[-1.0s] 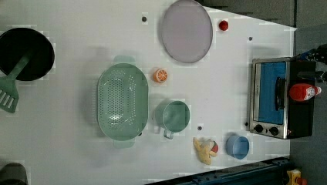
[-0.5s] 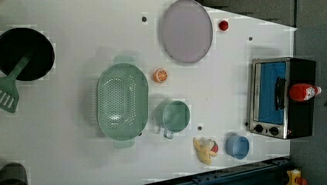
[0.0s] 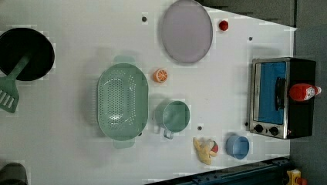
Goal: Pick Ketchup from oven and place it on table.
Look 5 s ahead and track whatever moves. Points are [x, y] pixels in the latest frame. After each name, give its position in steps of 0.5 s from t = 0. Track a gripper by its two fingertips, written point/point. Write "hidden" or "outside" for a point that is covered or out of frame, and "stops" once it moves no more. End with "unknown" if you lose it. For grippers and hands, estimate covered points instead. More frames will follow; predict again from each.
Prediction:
red ketchup bottle: [304, 92] [304, 92] [304, 92] [304, 92] [305, 92] hidden hidden hidden hidden hidden [232, 89]
robot gripper: outside [320, 82]/[322, 105] [317, 81]/[319, 103] [308, 76]/[310, 99] [299, 82]/[300, 102] outside outside outside outside outside [221, 89]/[232, 99]

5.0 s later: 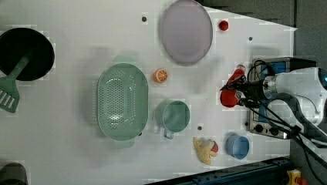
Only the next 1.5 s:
red ketchup bottle: [232, 88] [227, 94] [221, 99] [217, 103]
robot gripper: [220, 90]/[231, 99] [227, 83]/[239, 95] [235, 75]/[248, 92] [241, 69]/[255, 88]

